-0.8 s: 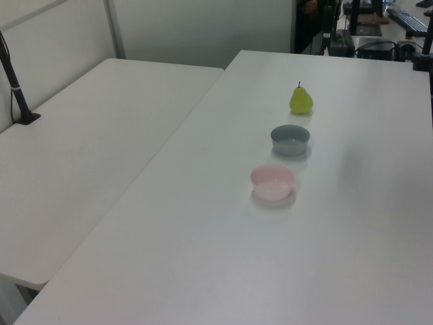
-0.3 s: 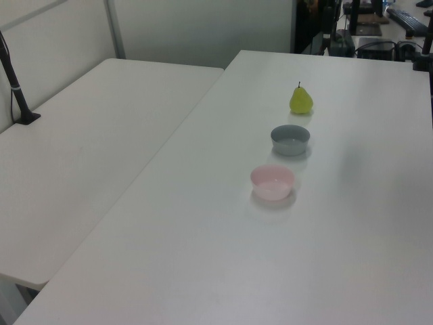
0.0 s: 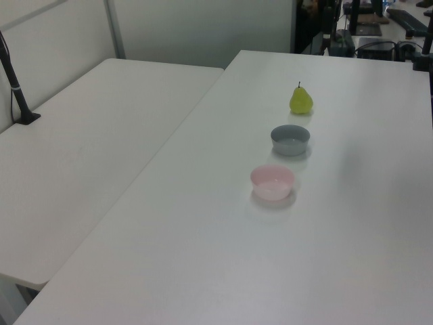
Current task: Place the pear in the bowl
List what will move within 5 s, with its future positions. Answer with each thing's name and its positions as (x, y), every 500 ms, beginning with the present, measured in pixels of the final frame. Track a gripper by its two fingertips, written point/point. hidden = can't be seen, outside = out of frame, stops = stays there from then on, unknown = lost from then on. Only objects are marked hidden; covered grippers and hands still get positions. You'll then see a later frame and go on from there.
green pear: (301, 101) (301, 101) (301, 101) (301, 101) (301, 101) (301, 101) (301, 97) (305, 77) (311, 52) (306, 52) (289, 89)
gripper: (331, 37)/(326, 47) (331, 34)/(333, 45) (321, 34)/(322, 46) (321, 53)/(315, 66) (309, 78)/(302, 91) (304, 90)/(297, 103) (301, 96)/(297, 105) (304, 73)/(300, 82) (315, 47)/(310, 54) (306, 45)/(301, 51) (288, 83)/(284, 90)

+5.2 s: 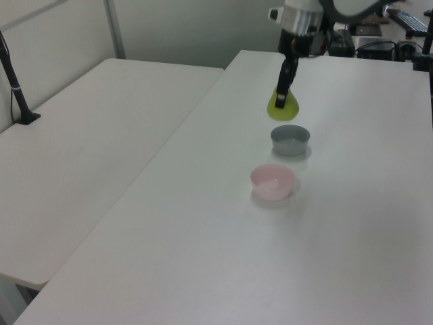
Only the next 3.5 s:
green pear: (283, 104) (277, 139) (271, 169) (271, 177) stops
gripper: (283, 98)/(279, 106) (277, 134)/(274, 143) (270, 163)/(267, 174) (271, 168)/(267, 182) (273, 155)/(268, 172) (301, 102)/(294, 117) (338, 59)/(329, 72) (343, 43)/(336, 54)

